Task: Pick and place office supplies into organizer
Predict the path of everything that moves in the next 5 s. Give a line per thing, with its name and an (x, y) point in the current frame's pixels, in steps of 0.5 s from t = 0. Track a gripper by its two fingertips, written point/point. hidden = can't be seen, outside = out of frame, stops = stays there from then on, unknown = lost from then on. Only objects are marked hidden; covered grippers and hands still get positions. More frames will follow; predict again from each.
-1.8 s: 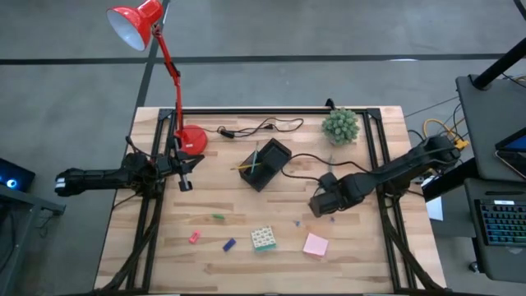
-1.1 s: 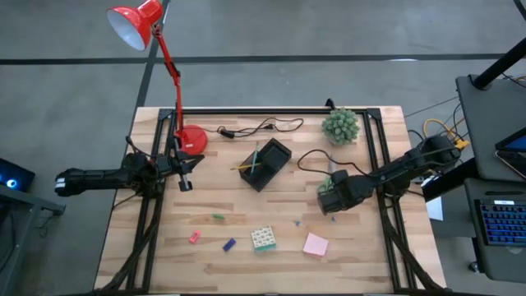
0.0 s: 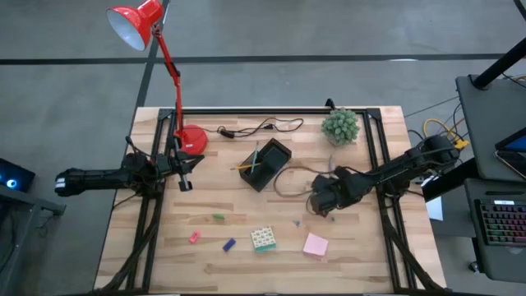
green scissors: (327, 177) (327, 177) (326, 176) (326, 175) hidden hidden hidden (259, 157) (253, 159) (251, 161) (252, 163)
robot's right gripper: (321, 192)/(324, 187) (322, 187)/(320, 181) (321, 190)/(318, 185) (322, 189)/(319, 185) (321, 188)/(320, 188) (313, 185)/(313, 185) (296, 179)/(296, 178) (264, 158)/(264, 158) (248, 146)/(248, 146) (249, 149)/(249, 149) (255, 150)/(255, 150)

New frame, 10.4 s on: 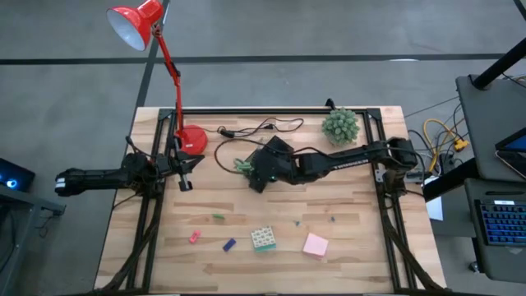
patterned teal notepad: (263, 238) (263, 238) (263, 238) (263, 238) (263, 238) (263, 238) (260, 235) (257, 233) (260, 228) (265, 214) (269, 198)
robot's right gripper: (251, 163)/(254, 158) (254, 201)/(254, 195) (270, 242)/(266, 231) (269, 249)/(265, 240) (272, 245)/(269, 237) (271, 246)/(267, 239) (269, 241)/(266, 234) (267, 237)/(266, 234) (266, 234)/(266, 234) (269, 219)/(269, 219) (281, 183)/(281, 183)

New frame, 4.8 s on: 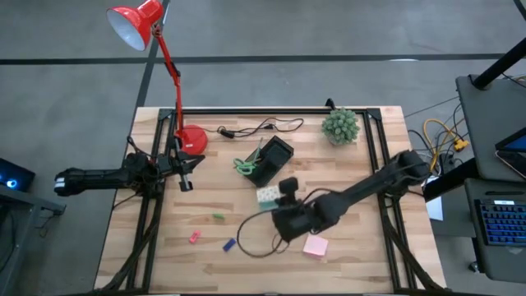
patterned teal notepad: (269, 198) hidden hidden hidden hidden hidden hidden hidden hidden (278, 155) (278, 155)
robot's right gripper: (276, 199)/(276, 199) (286, 164)/(286, 164) (285, 153)/(285, 153) (282, 149)/(282, 149) (281, 152)/(281, 152) (281, 153)/(281, 152) (278, 155)/(281, 150) (273, 188)/(274, 183) (307, 248)/(306, 235) (312, 260)/(310, 246) (315, 260)/(313, 247)

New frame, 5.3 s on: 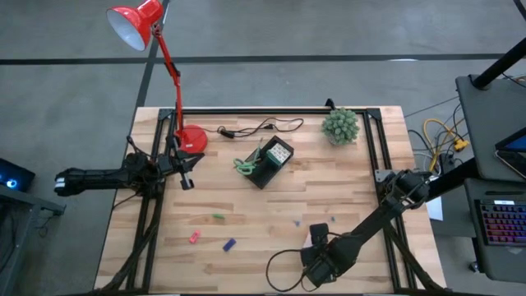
pink sticky note pad: (316, 246) (315, 243) (313, 242) (307, 237) (299, 202) (291, 168) (286, 153) (284, 151) (282, 150) (281, 151) (279, 153)
robot's right gripper: (316, 258)/(314, 246) (317, 255)/(316, 249) (317, 251)/(317, 250) (312, 242)/(312, 242) (300, 218)/(300, 218) (291, 176)/(291, 176) (281, 152)/(281, 152) stops

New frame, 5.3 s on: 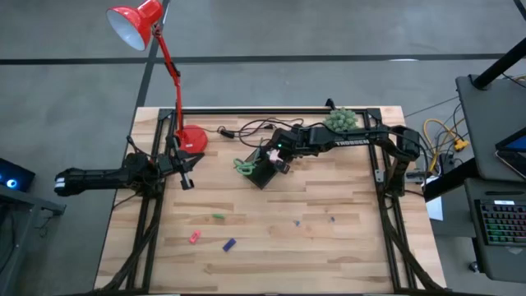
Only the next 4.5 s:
robot's right gripper: (280, 153)/(283, 149) (278, 154)/(282, 148) (286, 175)/(287, 170) (286, 169)/(286, 169) (281, 161)/(281, 161) (284, 160)/(284, 160) (280, 194)/(281, 188) (286, 223)/(288, 213) (297, 224)/(301, 215) (299, 226)/(302, 217)

